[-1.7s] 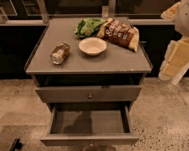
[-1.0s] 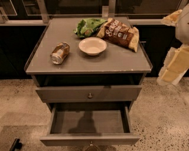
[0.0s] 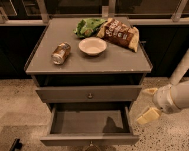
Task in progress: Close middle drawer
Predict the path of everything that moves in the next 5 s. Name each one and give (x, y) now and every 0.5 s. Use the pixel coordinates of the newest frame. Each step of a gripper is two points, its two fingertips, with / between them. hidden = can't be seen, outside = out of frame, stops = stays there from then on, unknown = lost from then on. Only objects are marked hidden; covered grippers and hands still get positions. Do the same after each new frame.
gray wooden drawer with metal knob: (90, 125) (90, 125) (90, 125) (90, 125) (90, 125) (90, 125) (90, 125) (90, 124) (89, 122) (90, 118) (90, 115)
robot gripper: (143, 91)/(138, 122) (140, 100)/(137, 117) (138, 109)/(137, 113) (135, 119)/(134, 122) (132, 126)/(132, 128) (130, 131)/(129, 134) (126, 136)/(126, 138) (123, 139)/(122, 141) (121, 133)/(121, 135) (120, 125)/(120, 127) (120, 117)/(119, 119)

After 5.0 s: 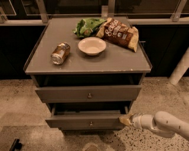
gray wooden drawer with metal knob: (90, 115) (90, 114) (90, 112) (90, 112) (90, 112) (90, 112) (90, 111) stops
robot gripper: (120, 117)/(119, 119) (119, 112)/(118, 114) (118, 106)/(118, 108) (120, 115)/(120, 118) (121, 119)/(121, 121) (116, 116)/(116, 118) (113, 113)/(113, 115) (112, 111)/(112, 114) (110, 111)/(110, 113) (113, 112)/(113, 114) (122, 115)/(122, 117)

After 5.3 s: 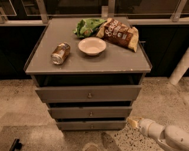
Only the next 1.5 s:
robot gripper: (128, 118)/(128, 120) (130, 117)/(127, 120) (133, 116)/(125, 120) (141, 116)/(121, 124)

